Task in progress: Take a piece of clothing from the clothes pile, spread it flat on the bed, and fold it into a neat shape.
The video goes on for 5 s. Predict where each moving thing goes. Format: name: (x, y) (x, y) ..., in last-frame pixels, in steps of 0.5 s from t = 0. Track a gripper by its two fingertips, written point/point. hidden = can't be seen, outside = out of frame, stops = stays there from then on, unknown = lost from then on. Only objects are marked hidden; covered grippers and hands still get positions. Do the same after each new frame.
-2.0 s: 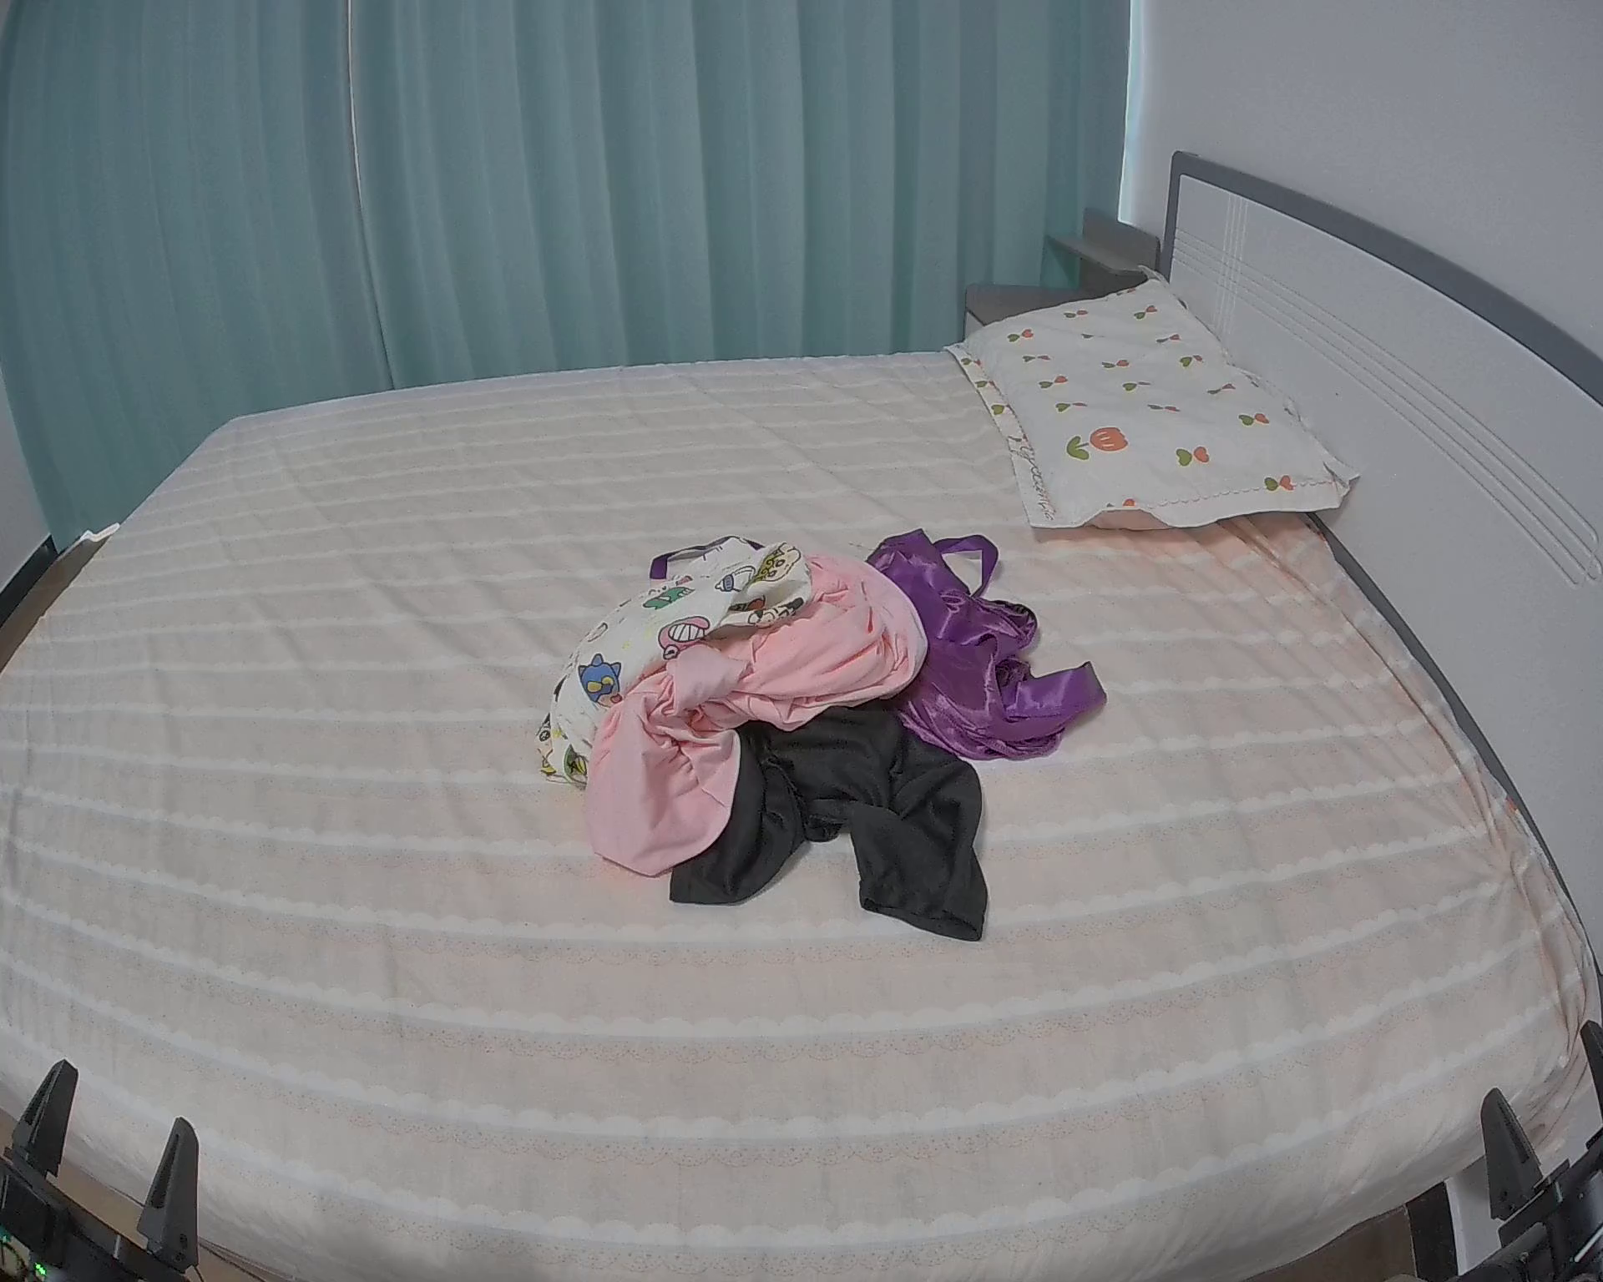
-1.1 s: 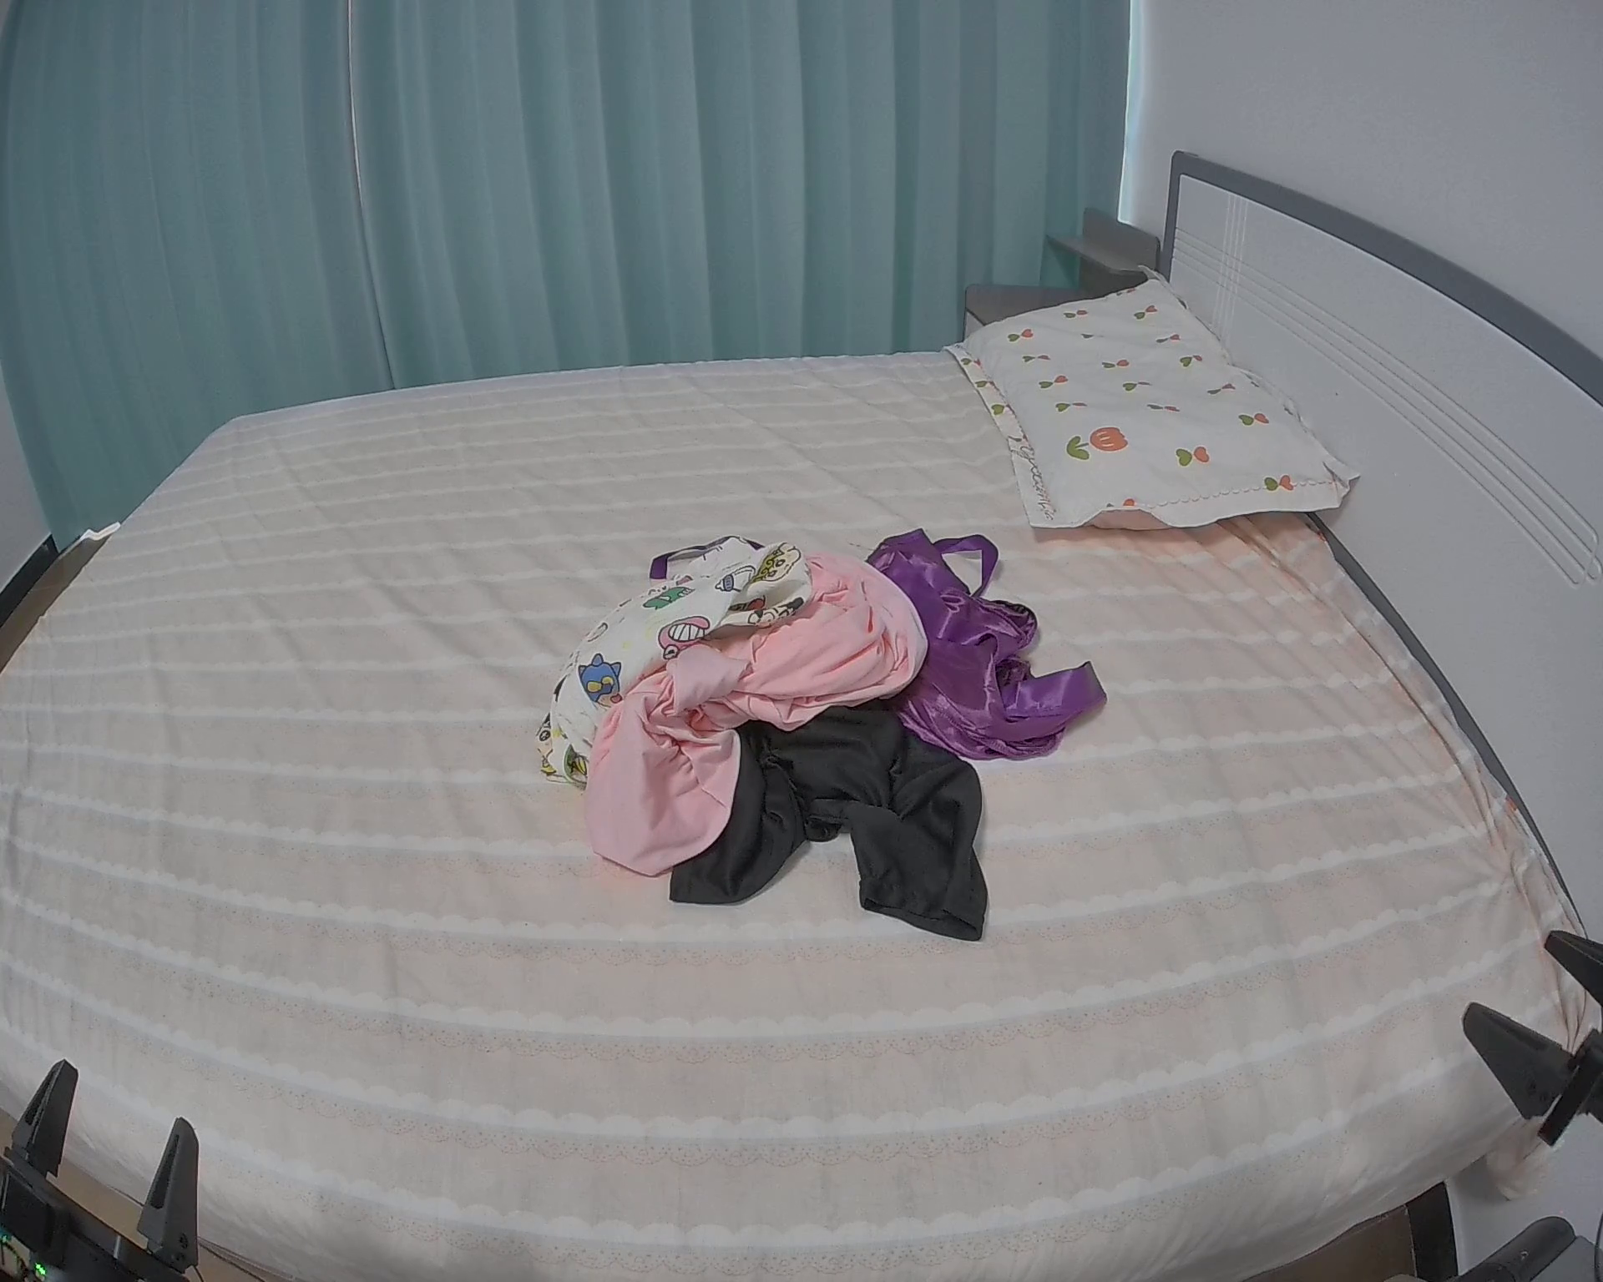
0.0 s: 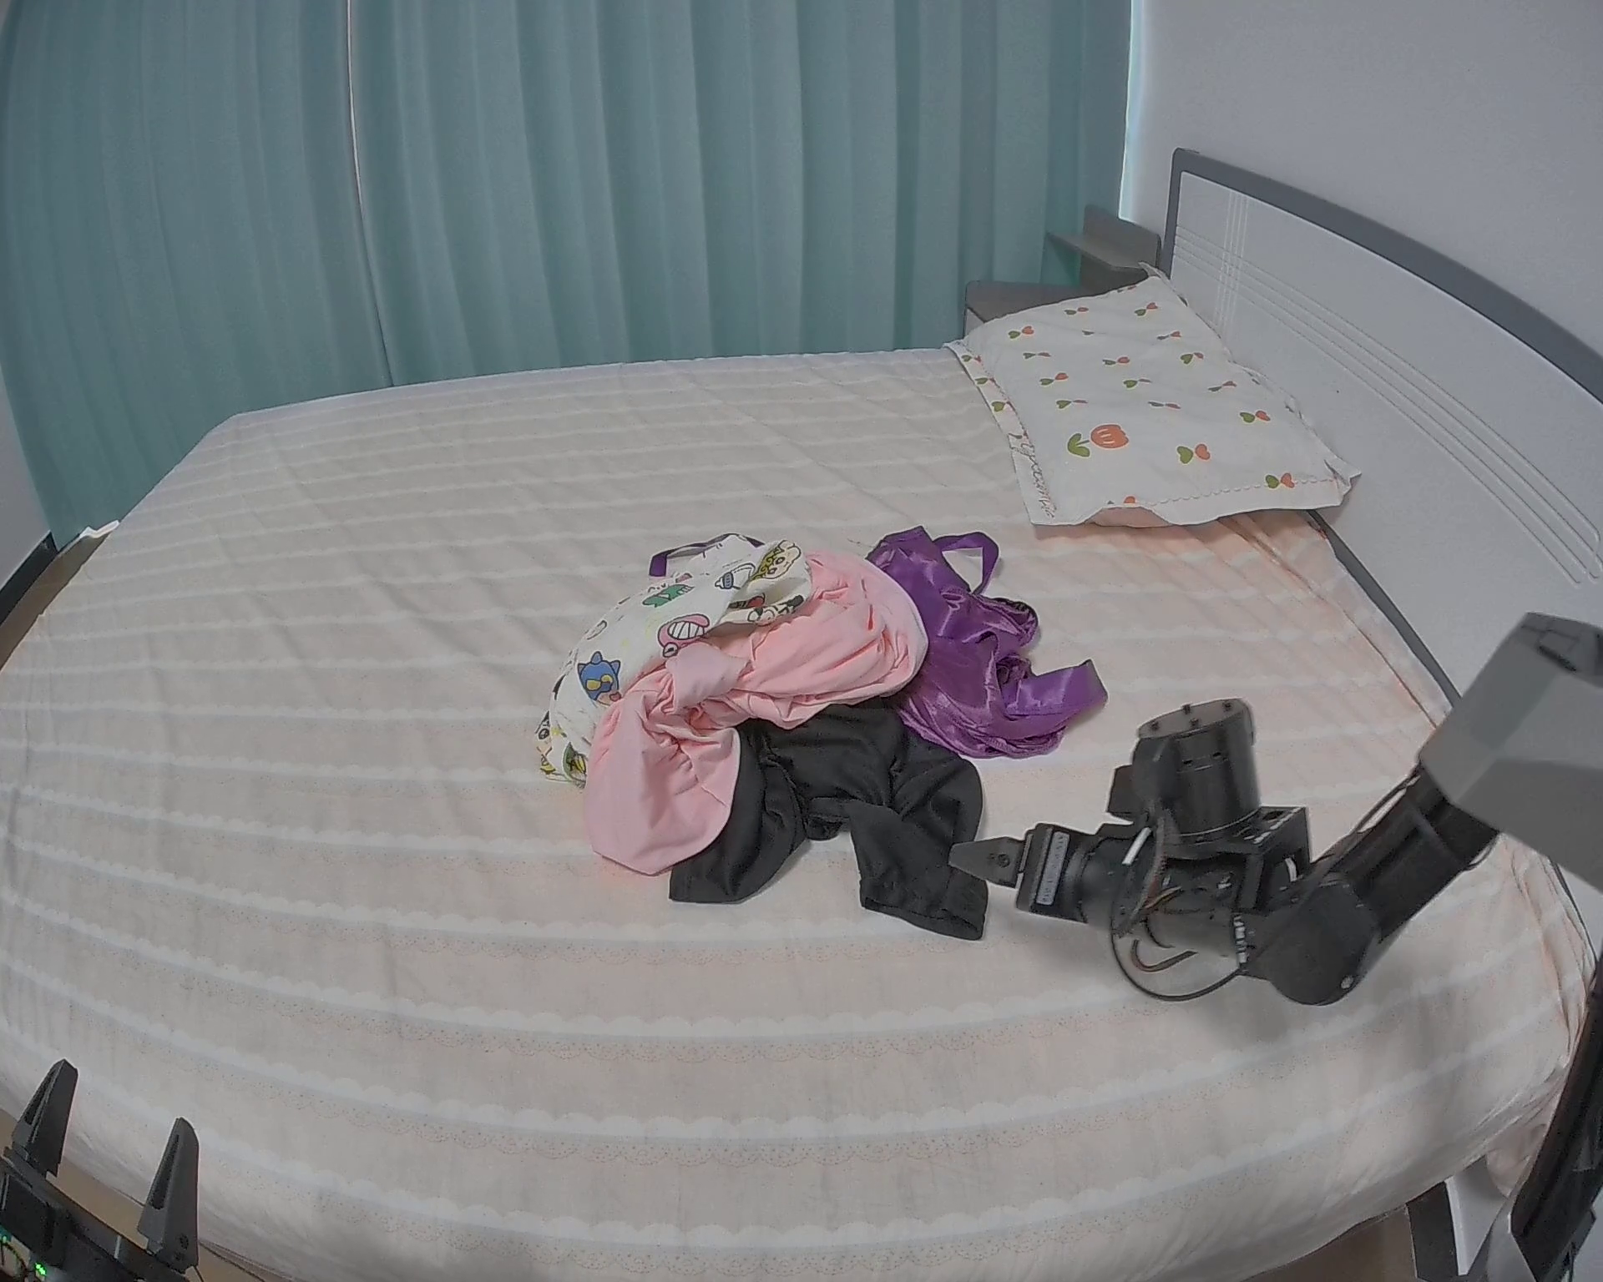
black T-shirt: (832, 796) (832, 796) (837, 801) (865, 832) (885, 852) stops
robot's left gripper: (71, 1066)/(184, 1124) (71, 1066)/(184, 1124) (71, 1066)/(184, 1124) (71, 1066)/(185, 1124) (89, 1069)/(208, 1144) (92, 1029)/(210, 1141) (251, 1048)/(366, 1139) (409, 996)/(533, 1043) (614, 912)/(745, 919) (661, 874)/(785, 871) (701, 879)/(743, 878)
robot's right gripper: (964, 845)/(1067, 872) (863, 869)/(969, 883) (942, 918)/(950, 919) (1059, 1028)/(1067, 1030) (1089, 1046)/(1096, 1048) stops

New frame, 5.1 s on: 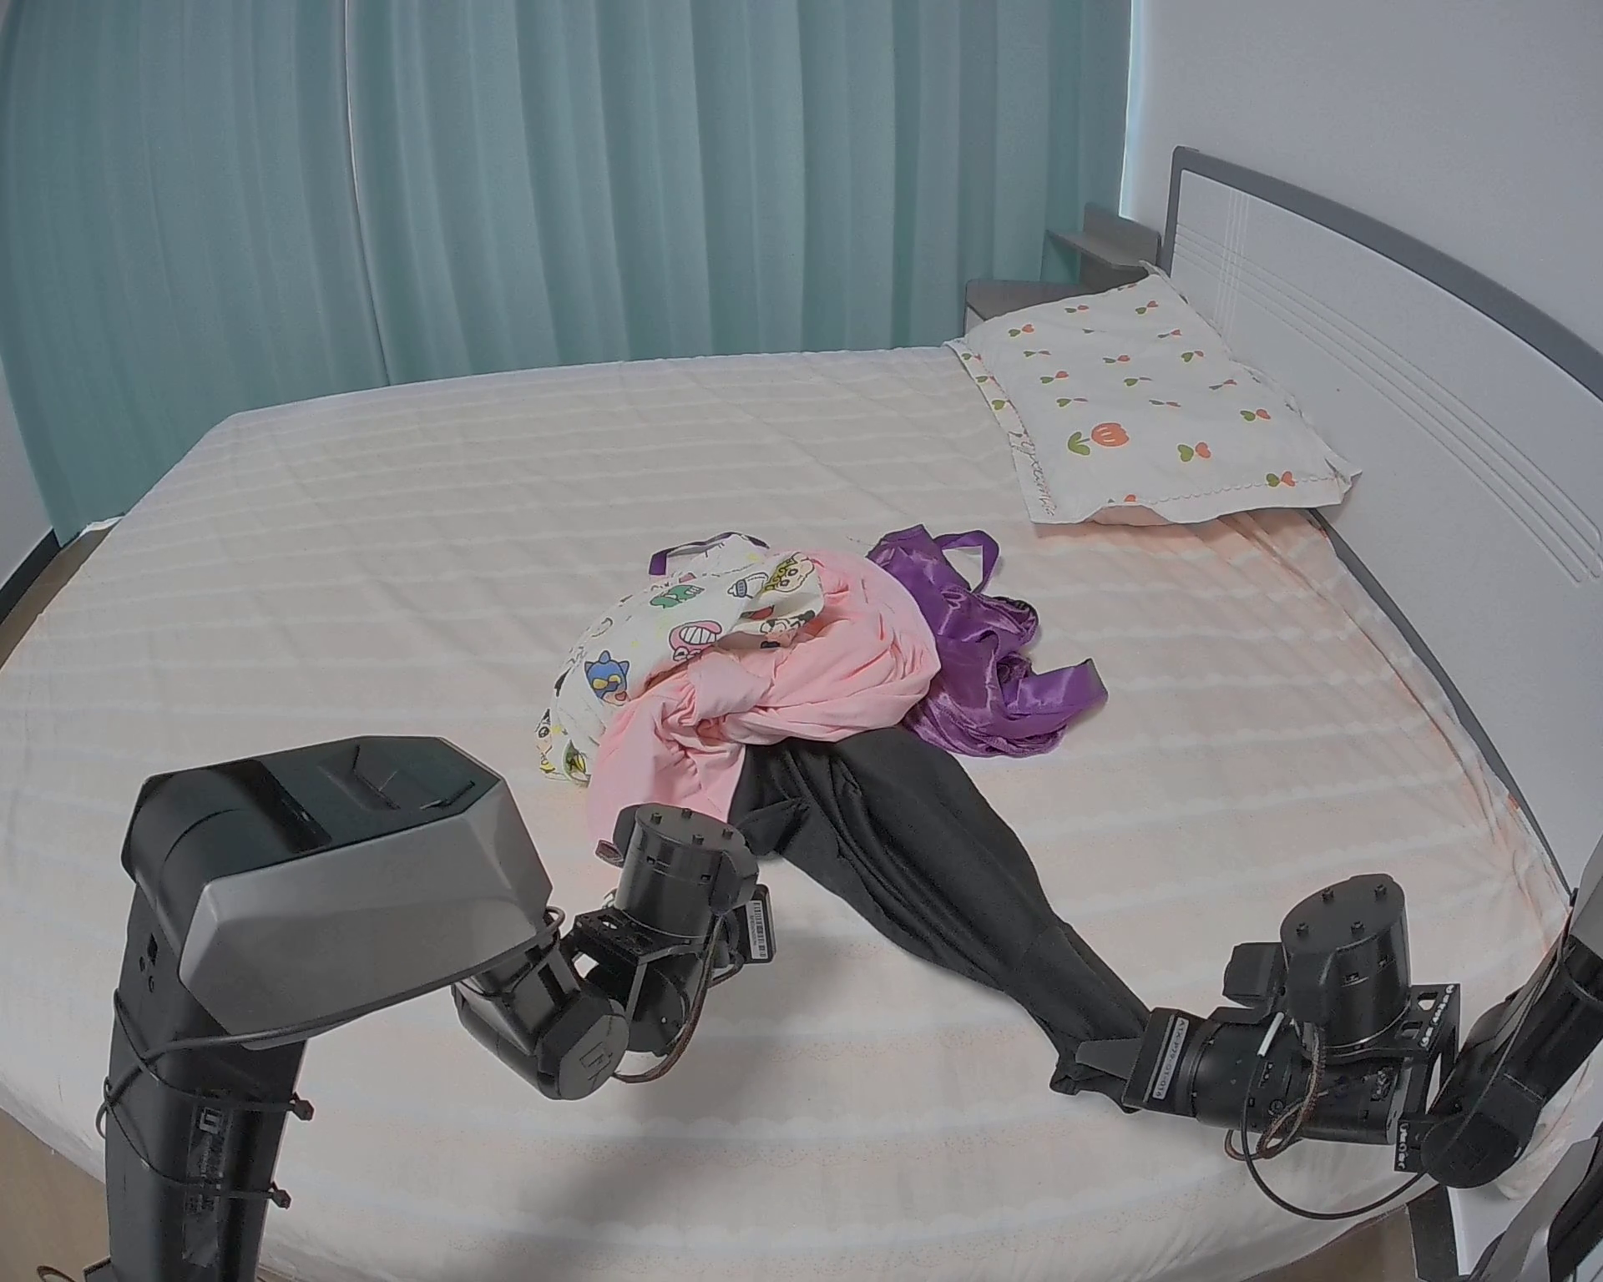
black T-shirt: (889, 856) (894, 825) (900, 794) (894, 797) (880, 823) (867, 849) (879, 865) (897, 878) (915, 892) (933, 906) (947, 913)
pink garment: (756, 704) (760, 708) (763, 712) (766, 708) (768, 698) (771, 688) (829, 684) (901, 681) (977, 680) (1069, 685) (1160, 689)
white cartoon-print garment: (671, 644) (675, 645) (680, 646) (682, 641) (683, 632) (684, 623) (737, 619) (803, 618) (876, 617) (975, 620) (1069, 620)
robot's left gripper: (712, 887)/(723, 886) (677, 869)/(685, 868) (608, 638)/(616, 635) (547, 686)/(555, 682) (602, 853)/(609, 850) (611, 879)/(618, 877) (600, 885)/(607, 883) (576, 877)/(583, 874) (561, 884)/(567, 881) stops
robot's right gripper: (1086, 1045)/(1093, 1047) (1085, 962)/(1091, 965) (1183, 571)/(1187, 577) (1146, 730)/(1150, 734) (1069, 833)/(1075, 836) stops

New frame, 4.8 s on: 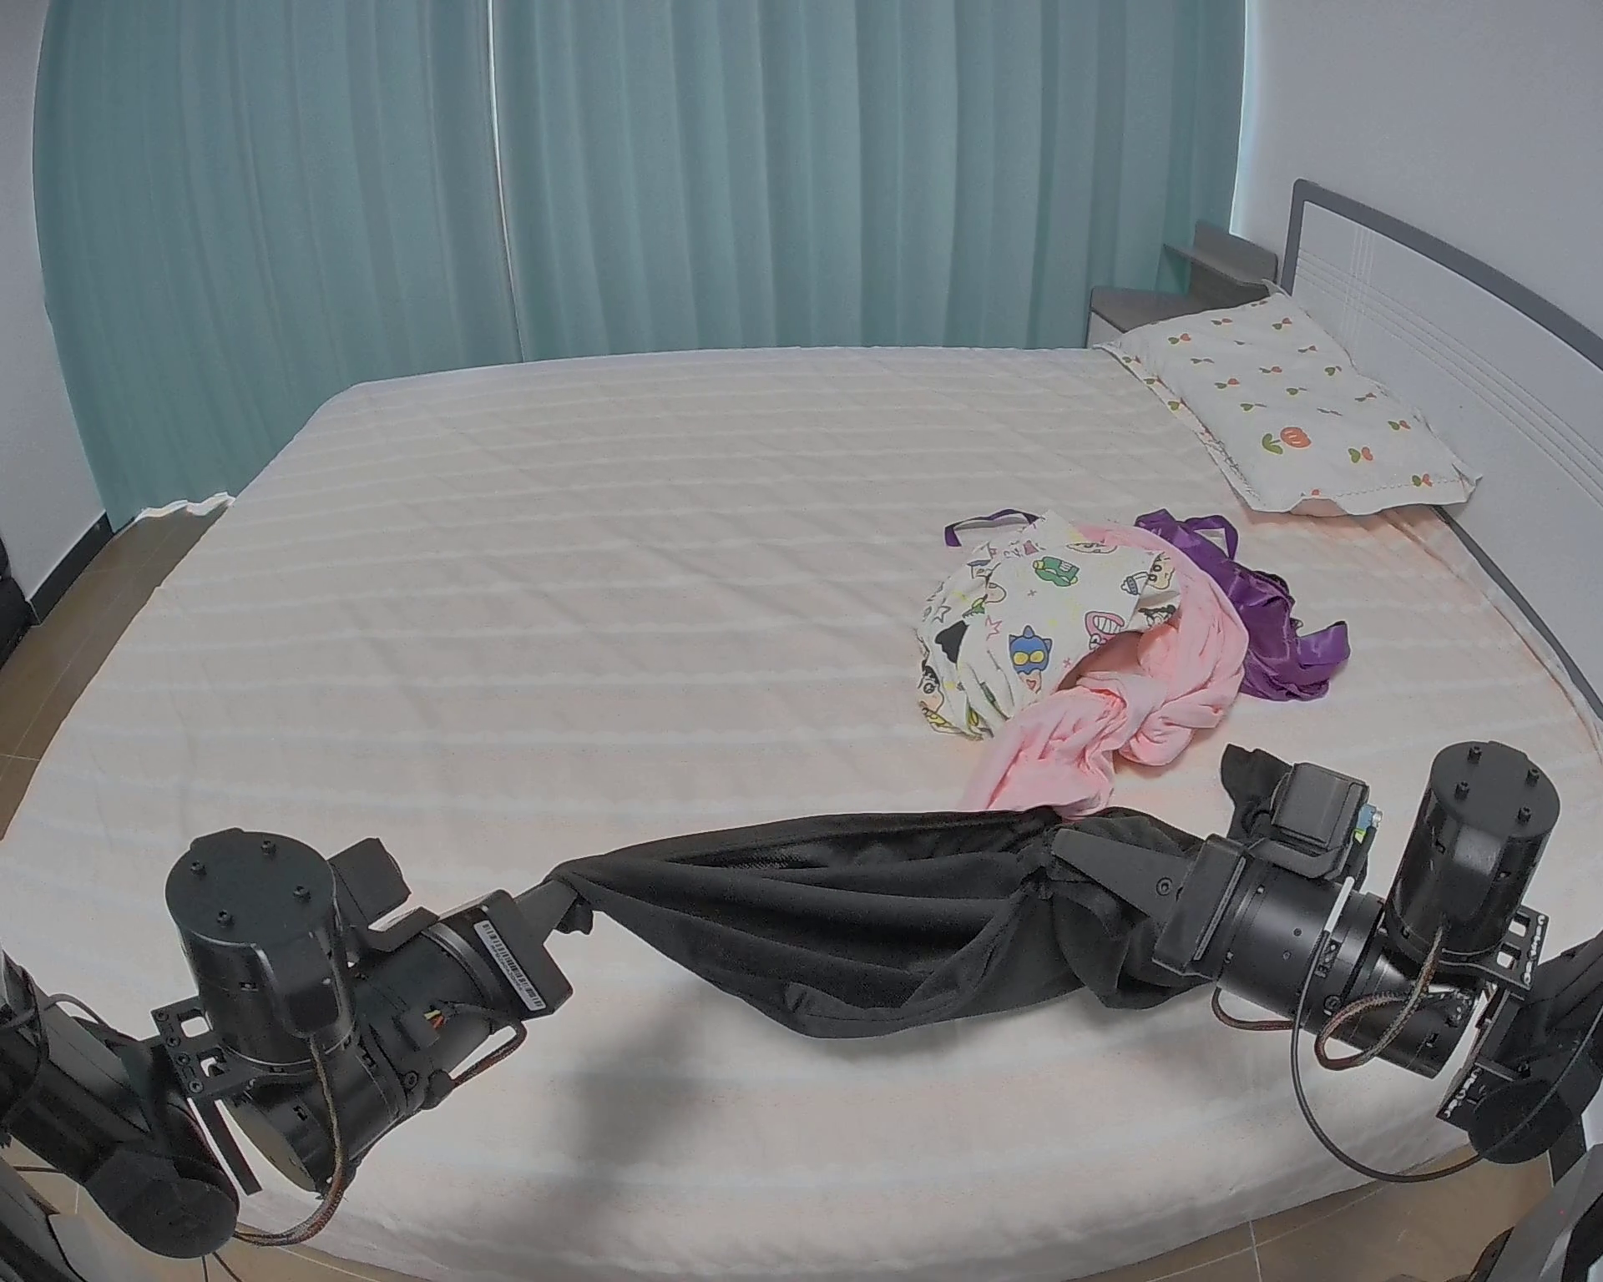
black T-shirt: (942, 911) (954, 916) (967, 918) (981, 915) (979, 903) (999, 816) (1006, 678) (917, 744) (917, 886) (922, 976) (920, 999)
pink garment: (1127, 689) (1210, 689) (1271, 686) (1299, 679) (1291, 651) hidden hidden (1277, 631) (1310, 679) (1330, 724) (1330, 724)
white cartoon-print garment: (1034, 621) (1120, 619) (1184, 616) (1215, 609) (1210, 582) (1192, 558) hidden (1195, 563) (1227, 608) (1252, 641) (1252, 641)
robot's left gripper: (563, 889)/(570, 887) (565, 891)/(572, 888) (569, 902)/(576, 900) (594, 921)/(602, 919) (596, 937)/(604, 935) (545, 720)/(552, 715) (410, 372)/(416, 363) (546, 505)/(553, 499) (590, 605)/(596, 600) (621, 703)/(634, 694) (525, 762)/(615, 693)
robot's right gripper: (1068, 833)/(1074, 836) (1068, 833)/(1074, 836) (1062, 839)/(1068, 842) (1065, 849)/(1071, 852) (1114, 850)/(1118, 850) (1383, 598)/(1376, 602) outside (1247, 259)/(1252, 266) (1162, 442)/(1167, 447) (1104, 559)/(1122, 574) (1125, 623)/(1198, 680)

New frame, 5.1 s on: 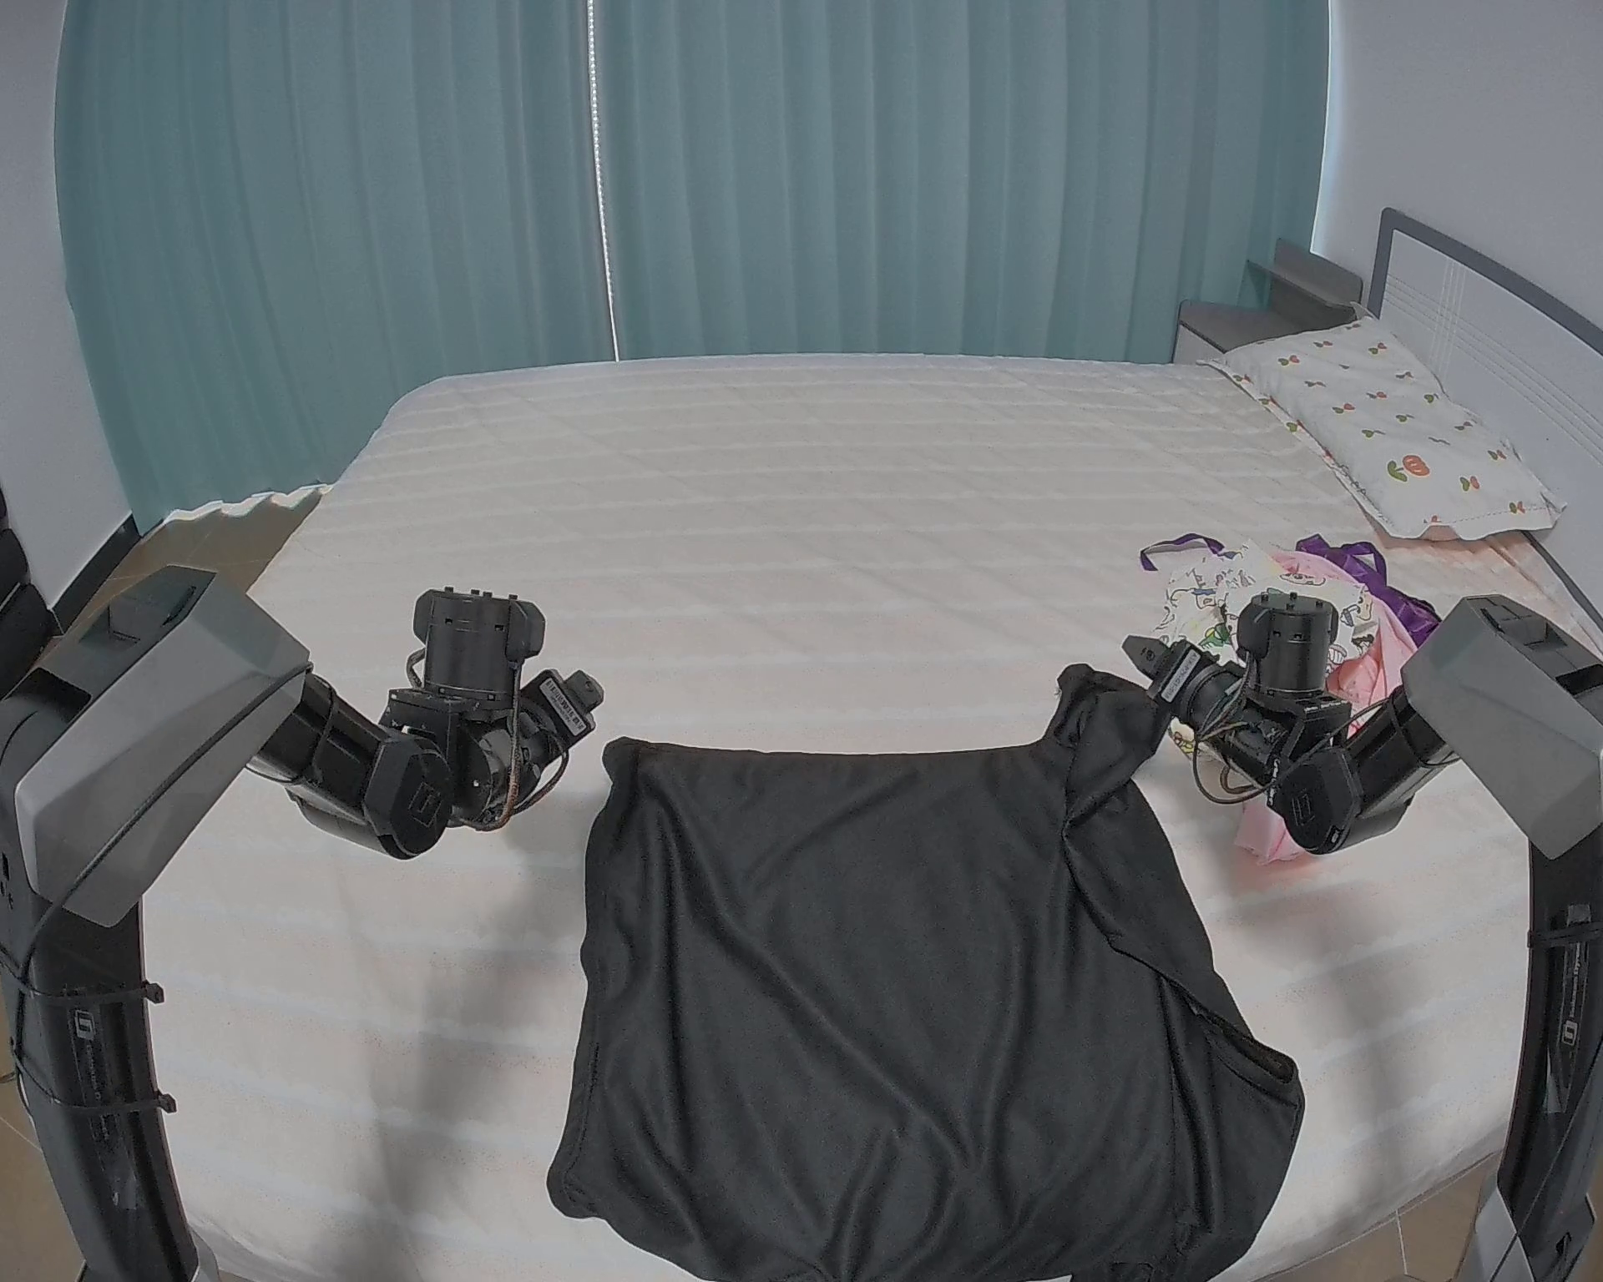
black T-shirt: (919, 1004) (919, 1004) (919, 1004) (920, 1003) (925, 999) (938, 993) (944, 996) (944, 996) (942, 939) (942, 904) (930, 914)
pink garment: (1330, 724) (1330, 724) (1330, 724) (1330, 724) (1330, 724) (1330, 724) (1330, 724) (1330, 724) (1315, 684) (1302, 664) (1302, 664)
white cartoon-print garment: (1252, 641) (1252, 641) (1252, 641) (1252, 641) (1252, 641) (1252, 641) (1252, 641) (1252, 641) (1232, 608) (1222, 591) (1222, 591)
robot's left gripper: (511, 764)/(599, 695) (503, 859)/(585, 782) (510, 897)/(587, 813) (511, 897)/(588, 813) (516, 919)/(594, 837) (518, 933)/(596, 853) (520, 943)/(598, 864) (524, 964)/(606, 886) (549, 1036)/(646, 968) (562, 1044)/(660, 978) (616, 1043)/(624, 1038)
robot's right gripper: (1132, 640)/(1205, 696) (1084, 743)/(1170, 784) (1016, 782)/(1122, 801) (1084, 791)/(1104, 794) (1184, 765)/(1188, 767) (1260, 733)/(1264, 736) (1227, 713)/(1286, 771) (1257, 756)/(1321, 812) (1265, 880)/(1331, 933) stops

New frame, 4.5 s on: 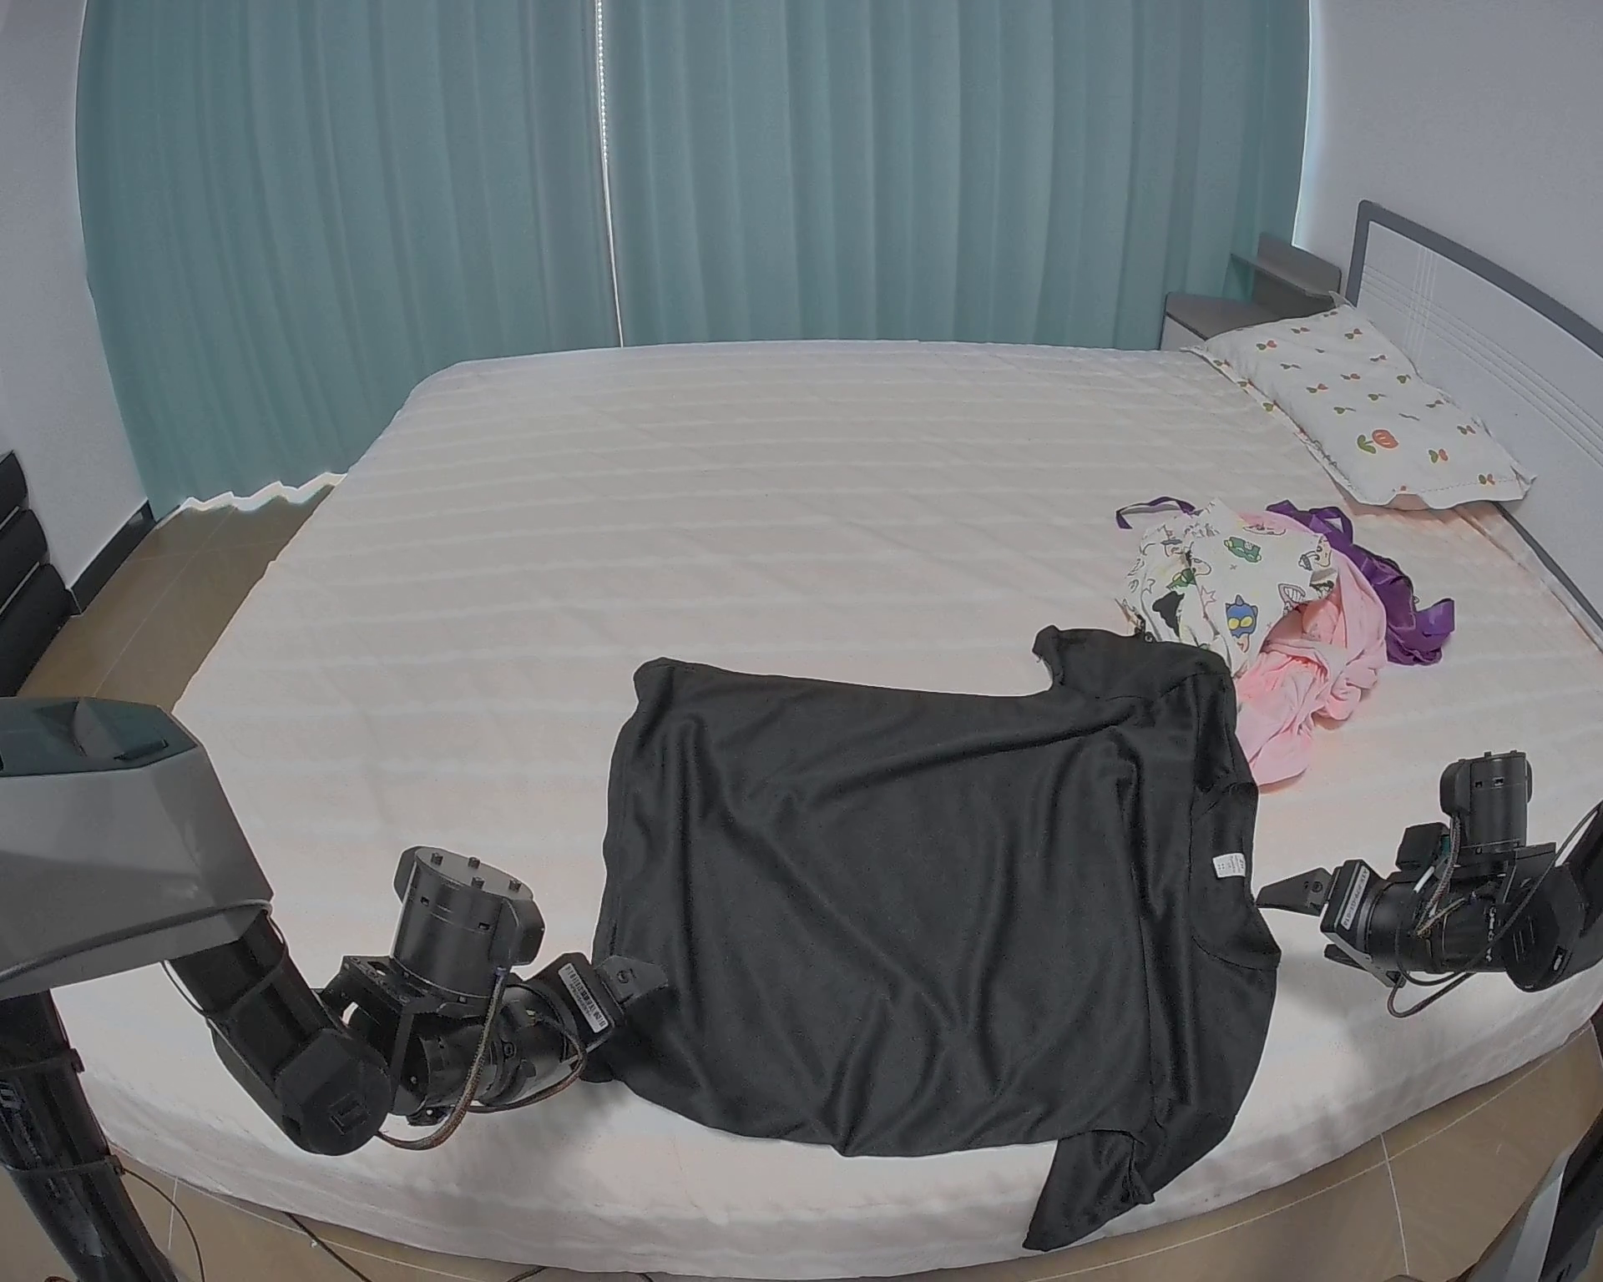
black T-shirt: (942, 904) (930, 914) (919, 925) (911, 924) (909, 920) (918, 923) (924, 930) (922, 933) (919, 937) (923, 1002) (900, 1034)
pink garment: (1302, 664) (1302, 664) (1302, 664) (1302, 664) (1302, 664) (1302, 664) (1302, 664) (1302, 664) (1302, 664) (1321, 701) (1317, 721)
white cartoon-print garment: (1222, 591) (1222, 591) (1222, 591) (1222, 591) (1222, 591) (1222, 591) (1222, 591) (1222, 591) (1222, 591) (1241, 624) (1235, 642)
robot's left gripper: (562, 1044)/(660, 978) (616, 1043)/(624, 1038) (545, 1124)/(553, 1122) (509, 1072)/(516, 1070) (484, 1046)/(491, 1044) (485, 1057)/(492, 1054) (476, 1110)/(483, 1109) (449, 1089)/(559, 1056) (474, 1002)/(569, 930) stops
robot's right gripper: (1265, 892)/(1330, 945) (1264, 893)/(1330, 945) (1263, 900)/(1329, 952) (1227, 946)/(1296, 991) (1179, 961)/(1252, 999) (1266, 1012)/(1271, 1013) (1310, 961)/(1314, 963) (1279, 925)/(1347, 961) (1294, 834)/(1354, 892) (1283, 838)/(1344, 895) (1274, 849)/(1337, 905)

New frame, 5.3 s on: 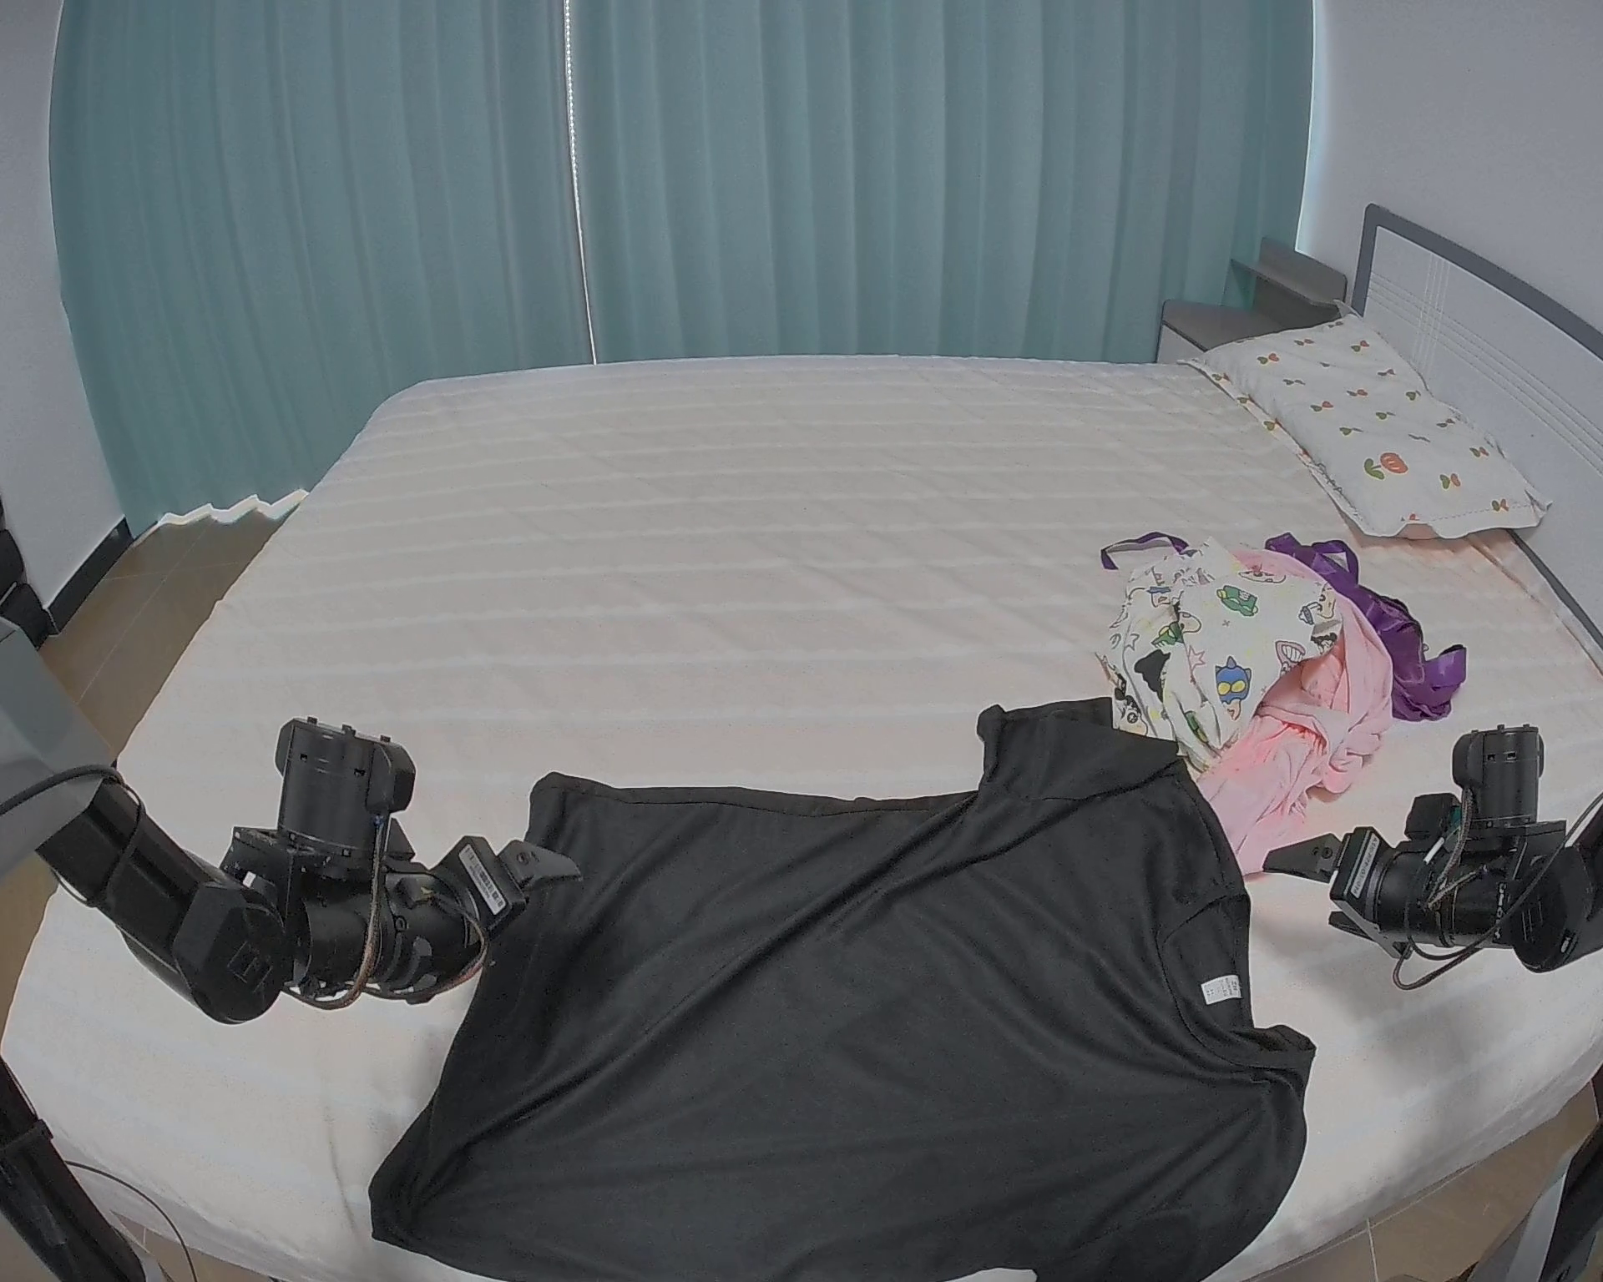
black T-shirt: (864, 1037) (862, 1042) (862, 1044) (856, 1040) (822, 1033) (814, 1032) (814, 1032) (814, 1032) (821, 1023) (828, 1014) (834, 1007)
robot's left gripper: (484, 955)/(570, 874) (475, 823)/(552, 741) (512, 802)/(590, 736) (524, 779)/(532, 773) (442, 743)/(447, 737) (442, 751)/(447, 746) (452, 762)/(457, 757) (465, 763)/(470, 758) (464, 754)/(470, 749) (459, 731)/(464, 726) (455, 755)/(476, 733)
robot's right gripper: (1269, 857)/(1332, 912) (1253, 878)/(1319, 930) (1248, 887)/(1314, 938) (1247, 890)/(1313, 942) (1246, 892)/(1312, 943) (1199, 775)/(1268, 829) (1042, 703)/(1123, 748) (1006, 731)/(1065, 757) (1056, 657)/(1061, 659) (1056, 601)/(1060, 603) (1026, 629)/(1082, 654)

